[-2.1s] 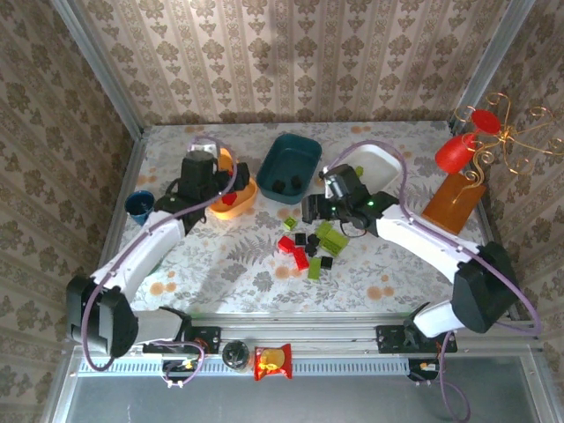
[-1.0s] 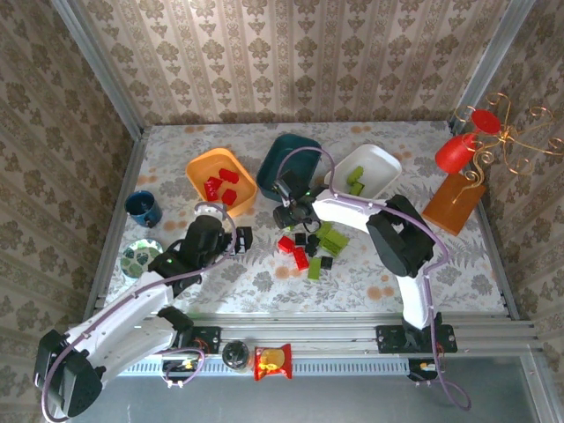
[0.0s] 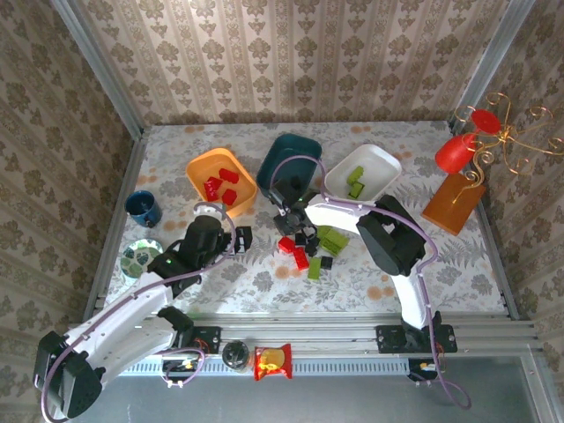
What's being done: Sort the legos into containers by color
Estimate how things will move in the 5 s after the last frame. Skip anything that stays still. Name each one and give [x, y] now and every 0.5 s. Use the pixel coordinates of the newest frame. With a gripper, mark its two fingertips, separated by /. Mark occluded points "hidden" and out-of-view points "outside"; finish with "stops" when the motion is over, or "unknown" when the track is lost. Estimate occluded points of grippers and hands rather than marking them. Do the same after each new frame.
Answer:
short red lego: [285, 244] [285, 244] [285, 244] [285, 244] hidden hidden hidden hidden hidden [219, 204] [219, 204]
robot's left gripper: [214, 228]/[245, 229] [213, 228]/[244, 228] [213, 228]/[244, 228] [223, 233]/[252, 234] [258, 232]/[285, 241] [275, 236]/[297, 248] [280, 237]/[294, 245] [273, 237]/[285, 242] [249, 215]/[260, 218] [213, 180]/[224, 179] [205, 164]/[234, 160]
robot's right gripper: [285, 227]/[295, 222] [288, 202]/[296, 198] [345, 172]/[354, 173] [334, 170]/[355, 173] [335, 187]/[357, 188] [338, 191]/[361, 193] [338, 191]/[361, 193] [338, 191]/[361, 193] [338, 191]/[361, 193] [338, 193]/[361, 195] [322, 207]/[344, 205]

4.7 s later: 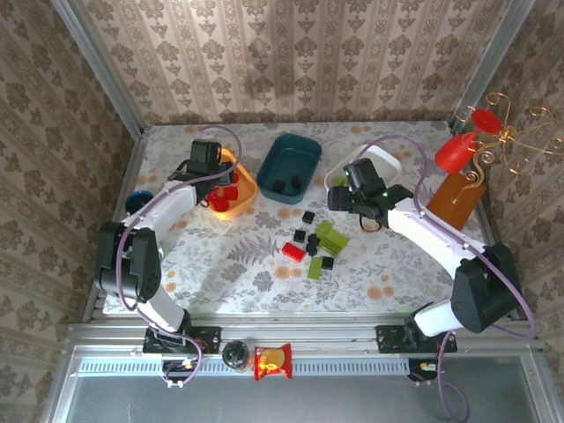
black lego: [308, 217] hidden hidden hidden hidden hidden hidden [276, 173] stops
robot's left gripper: [207, 173]/[226, 171] [219, 171]/[251, 170] [222, 223]/[252, 226] [219, 226]/[249, 227] [218, 228]/[248, 229] [218, 229]/[248, 230] [220, 230]/[250, 232] [240, 225]/[267, 230] [276, 232]/[298, 241] [287, 233]/[306, 243] [288, 233]/[304, 241]
robot's right gripper: [335, 199]/[358, 200] [309, 222]/[331, 219] [299, 215]/[320, 215] [301, 217]/[315, 217] [302, 206]/[311, 205] [289, 162]/[298, 162] [283, 159]/[302, 160] [307, 184]/[328, 184] [331, 211]/[353, 211] [335, 211]/[357, 212] [337, 211]/[359, 212]

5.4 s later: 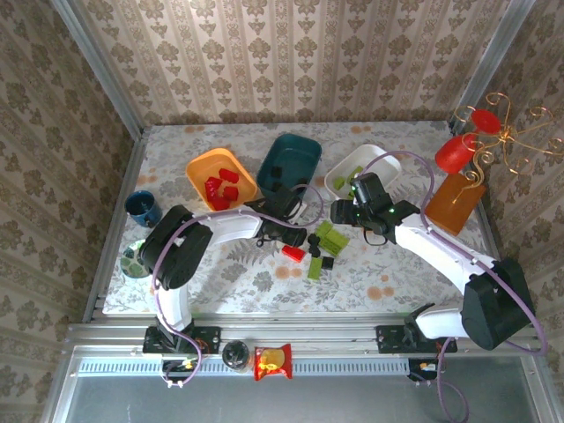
robot's left gripper: [290, 232]/[301, 238] [285, 219]/[294, 223] [285, 160]/[293, 162] [278, 168]/[293, 172] [268, 147]/[295, 152] [259, 193]/[287, 203] [239, 224]/[268, 230] [238, 226]/[267, 232] stops
robot's right gripper: [337, 211]/[359, 213] [337, 211]/[359, 212] [338, 212]/[359, 214] [338, 214]/[360, 216] [337, 213]/[359, 215] [323, 228]/[342, 227] [301, 233]/[314, 230] [309, 241]/[318, 238] [311, 241]/[317, 239] [313, 224]/[319, 221] [293, 171]/[299, 170]

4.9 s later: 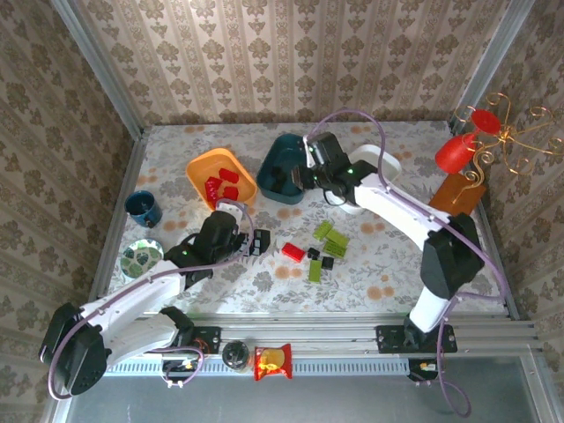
robot's left gripper: [235, 228]/[265, 233] [235, 229]/[264, 234] [238, 233]/[267, 238] [267, 231]/[292, 241] [300, 244]/[318, 258] [306, 248]/[320, 260] [308, 248]/[317, 257] [307, 244]/[314, 250] [281, 183]/[289, 186] [284, 173]/[294, 176] [276, 164]/[300, 171]
robot's right gripper: [298, 175]/[304, 174] [285, 170]/[291, 170] [282, 171]/[300, 170] [308, 193]/[327, 192] [340, 206]/[361, 207] [346, 202]/[367, 204] [348, 203]/[369, 205] [349, 204]/[370, 206] [349, 205]/[370, 208] [348, 210]/[368, 213] [344, 212]/[364, 215]

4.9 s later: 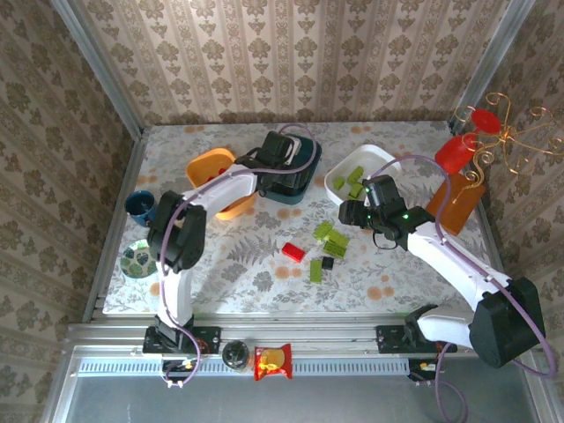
black lego: [327, 263] hidden hidden hidden hidden hidden hidden hidden [276, 166] stops
long flat green lego: [316, 271] [314, 272] [313, 273] [311, 274] [306, 278] stops
robot's left gripper: [280, 167]/[301, 174] [266, 190]/[296, 200] [243, 220]/[273, 228] [242, 220]/[272, 227] [241, 221]/[271, 228] [237, 220]/[268, 227] [236, 224]/[266, 230] [237, 226]/[267, 233] [245, 230]/[274, 240] [273, 237]/[298, 253] [284, 243]/[305, 260]
robot's right gripper: [345, 211]/[365, 214] [321, 243]/[340, 243] [321, 264]/[339, 263] [327, 263]/[339, 263] [330, 262]/[340, 262] [321, 235]/[328, 235] [290, 171]/[296, 172] [281, 164]/[297, 165] [288, 167]/[307, 168] [313, 197]/[333, 198] [328, 197]/[349, 198]

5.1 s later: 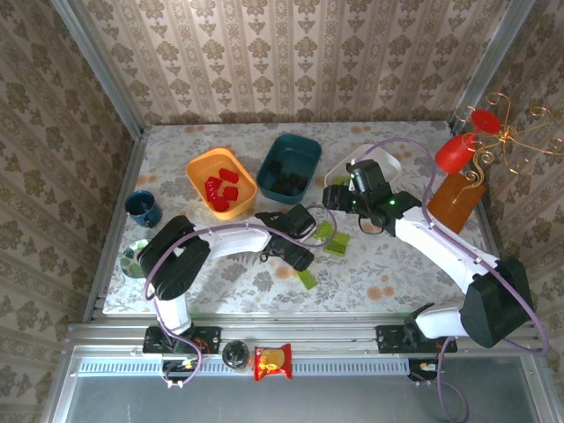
robot's left gripper: [284, 245]/[303, 261] [284, 245]/[298, 256] [230, 196]/[248, 199] [205, 183]/[223, 182] [201, 178]/[231, 174] [223, 191]/[255, 192] [223, 227]/[254, 230] stops
robot's right gripper: [329, 196]/[350, 197] [330, 195]/[351, 197] [329, 193]/[350, 196] [331, 198]/[352, 201] [330, 199]/[351, 201] [304, 235]/[326, 231] [298, 266]/[319, 258] [297, 285]/[317, 274] [301, 285]/[314, 275] [304, 272]/[312, 267] [341, 205]/[350, 204]

